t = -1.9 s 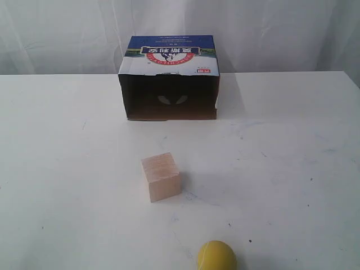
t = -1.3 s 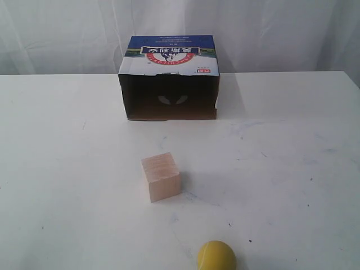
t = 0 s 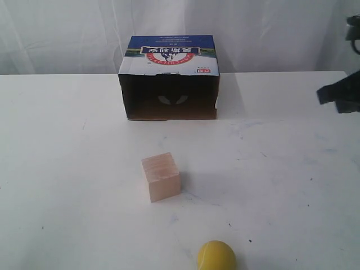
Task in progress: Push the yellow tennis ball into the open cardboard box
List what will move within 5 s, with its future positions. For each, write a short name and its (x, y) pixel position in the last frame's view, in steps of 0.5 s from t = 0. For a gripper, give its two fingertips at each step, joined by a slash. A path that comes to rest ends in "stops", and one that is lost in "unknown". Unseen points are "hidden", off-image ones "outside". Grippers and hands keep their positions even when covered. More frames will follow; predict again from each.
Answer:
yellow tennis ball: (217, 259) (217, 259) (217, 259) (217, 260) (216, 260) (217, 257) (217, 243) (219, 234) (221, 229) (222, 222) (223, 216)
robot's right gripper: (330, 108)/(330, 108) (206, 210)/(206, 210) (218, 267)/(218, 267) (202, 263)/(202, 263) outside (204, 267)/(204, 267) (205, 236)/(205, 236) (208, 210)/(208, 210) (203, 197)/(204, 197) (218, 224)/(218, 224) (217, 224)/(217, 224)

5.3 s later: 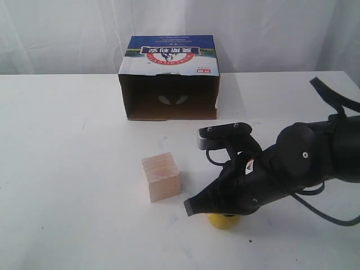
yellow tennis ball: (223, 212) (221, 203) (217, 190) (211, 175) (201, 144) (199, 127) (198, 116) (200, 127) (198, 125) (187, 106) (177, 93)
robot's right gripper: (214, 209)/(214, 209) (206, 185)/(206, 185) (208, 150)/(208, 150) (205, 168)/(205, 168) (205, 148)/(205, 148) (202, 143)/(202, 143) (198, 105)/(198, 105) (202, 138)/(202, 138) (202, 144)/(202, 144) (197, 109)/(197, 109) (197, 111)/(197, 111)

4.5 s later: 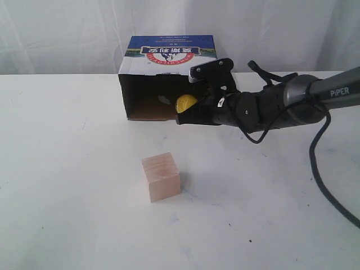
yellow tennis ball: (187, 106) (177, 93) (168, 83) (158, 81) (154, 83) (153, 89) (151, 90) (153, 86) (153, 80) (155, 77) (161, 78)
robot's right gripper: (197, 109)/(197, 109) (197, 111)/(197, 111) (201, 129)/(201, 129) (291, 104)/(292, 104) outside outside outside outside outside outside outside

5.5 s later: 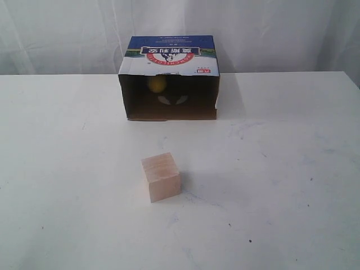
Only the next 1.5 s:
yellow tennis ball: (157, 83) (150, 80) (154, 78) (156, 79)

